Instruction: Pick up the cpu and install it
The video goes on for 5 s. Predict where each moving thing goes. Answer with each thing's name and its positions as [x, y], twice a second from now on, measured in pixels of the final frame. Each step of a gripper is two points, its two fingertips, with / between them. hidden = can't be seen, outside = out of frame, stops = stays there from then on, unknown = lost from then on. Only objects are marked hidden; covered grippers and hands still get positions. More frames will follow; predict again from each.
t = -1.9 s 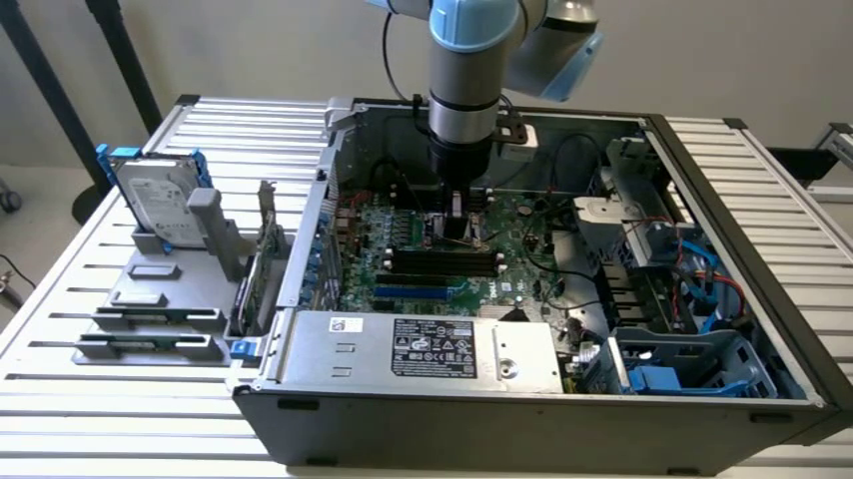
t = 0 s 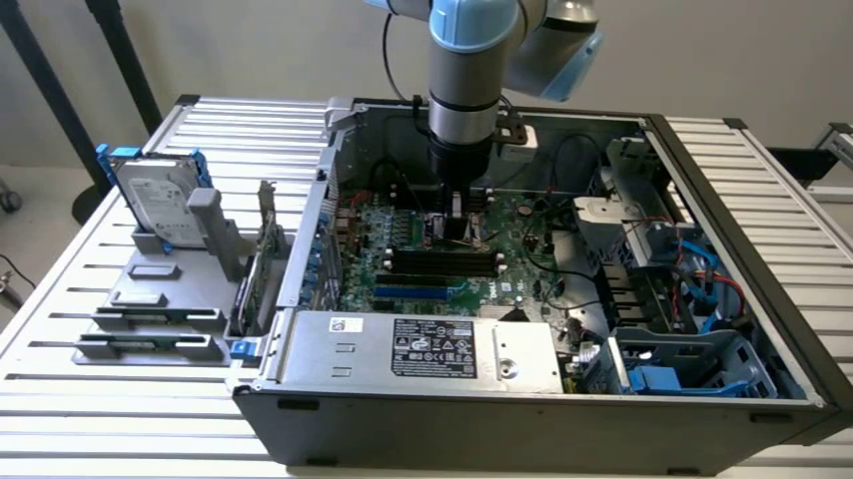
gripper: [450, 244]/[450, 220] [451, 244]/[450, 220] [451, 244]/[450, 220] [451, 244]/[450, 220] [451, 244]/[450, 220] [451, 244]/[450, 220] [451, 244]/[450, 220] [451, 245]/[450, 217] [451, 241]/[450, 213] [452, 236]/[451, 208] [448, 230]/[447, 203]

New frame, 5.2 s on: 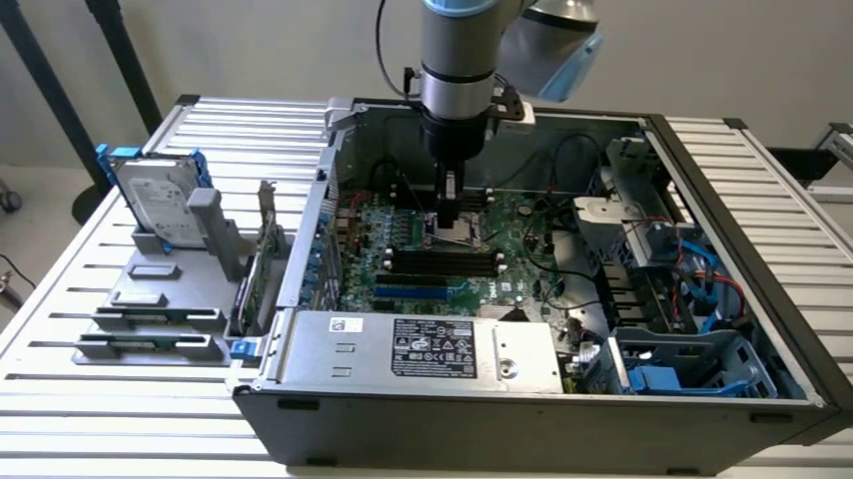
gripper: [445, 227]/[445, 204] [435, 220]/[435, 207] [427, 211]/[427, 210] [427, 211]/[427, 210] [427, 210]/[427, 210] [427, 210]/[427, 210] [432, 209]/[432, 209] [449, 203]/[449, 203] [466, 201]/[466, 200] [483, 201]/[483, 201] [500, 202]/[499, 201]

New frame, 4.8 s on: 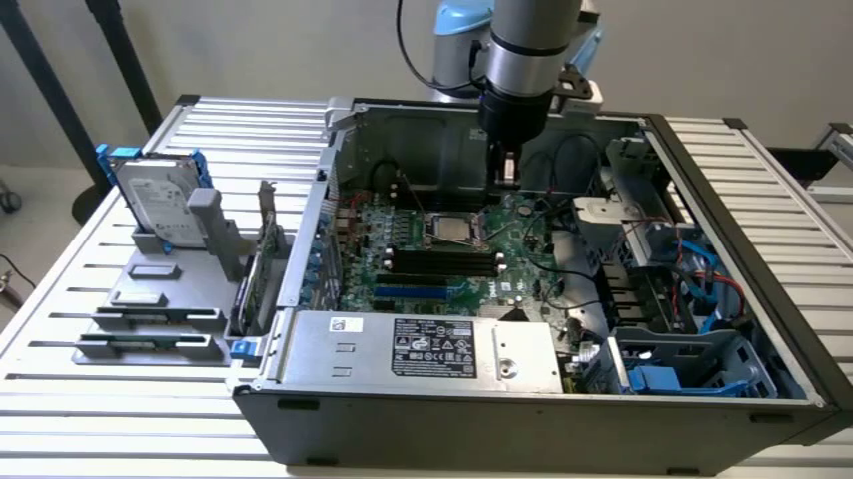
metal CPU socket retention plate: [497, 217] [497, 217] [497, 217] [497, 217] [496, 216] [494, 215] [491, 214] [489, 212] [486, 211] [481, 211] [476, 210]
gripper: [493, 202]/[493, 201] [510, 201]/[510, 200] [523, 199]/[523, 199] [527, 202]/[527, 201] [526, 207]/[526, 206] [523, 210]/[523, 209] [518, 208]/[518, 208] [513, 208]/[513, 207] [505, 207]/[505, 207] [495, 206]/[495, 206] [486, 206]/[486, 205]

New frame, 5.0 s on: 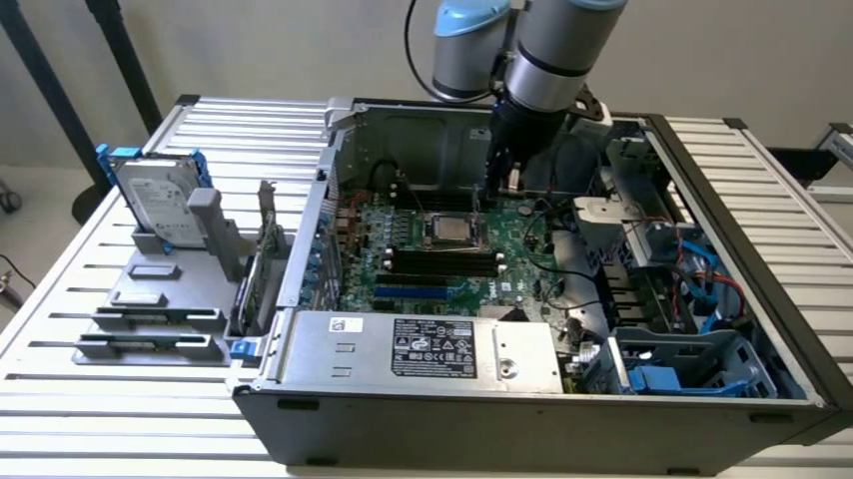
metal CPU socket retention plate: [476, 210] [471, 212] [465, 215] [460, 217] [457, 219] [456, 220] [455, 222] [454, 224] stops
gripper: [486, 206]/[486, 205] [477, 205]/[477, 205] [467, 205]/[467, 205] [452, 207]/[452, 206] [436, 209]/[436, 208] [430, 209]/[430, 208] [426, 209]/[426, 209] [428, 214]/[428, 214] [429, 218]/[429, 217] stops

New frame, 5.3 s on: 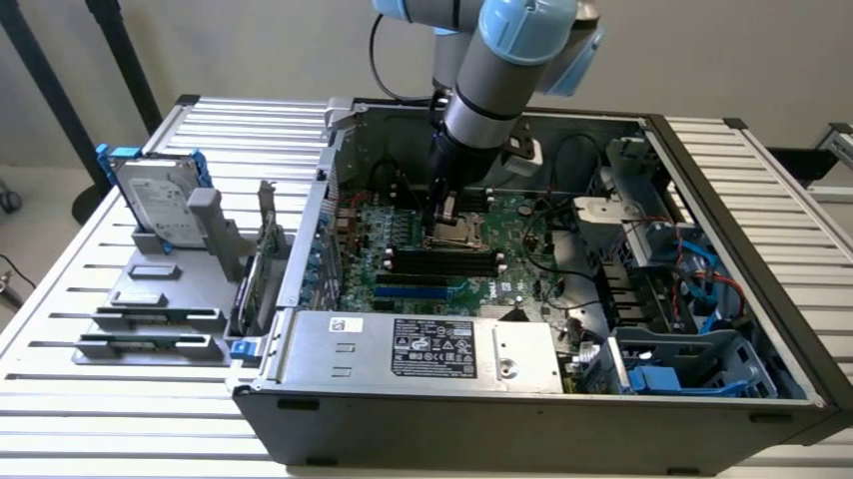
gripper: [428, 225]/[428, 225] [427, 227]/[427, 226] [425, 223]/[425, 223] [421, 219]/[421, 218] [414, 215]/[415, 214] [410, 214]/[410, 213] [410, 214]/[410, 214] [410, 214]/[410, 214] [408, 214]/[408, 213] [397, 210]/[397, 210] [392, 206]/[392, 206]

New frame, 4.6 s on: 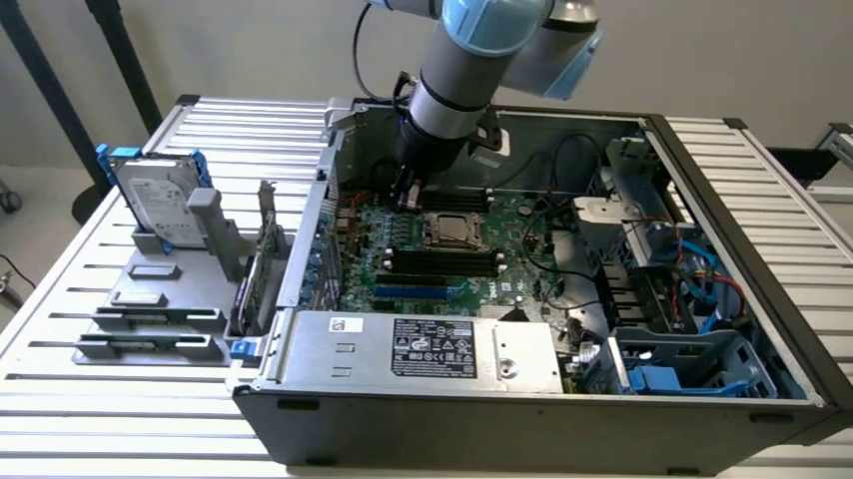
gripper: [396, 209]/[396, 208] [392, 206]/[392, 206] [394, 204]/[394, 204] [395, 200]/[395, 200] [395, 196]/[396, 195] [396, 190]/[396, 190] [395, 185]/[395, 185] stops

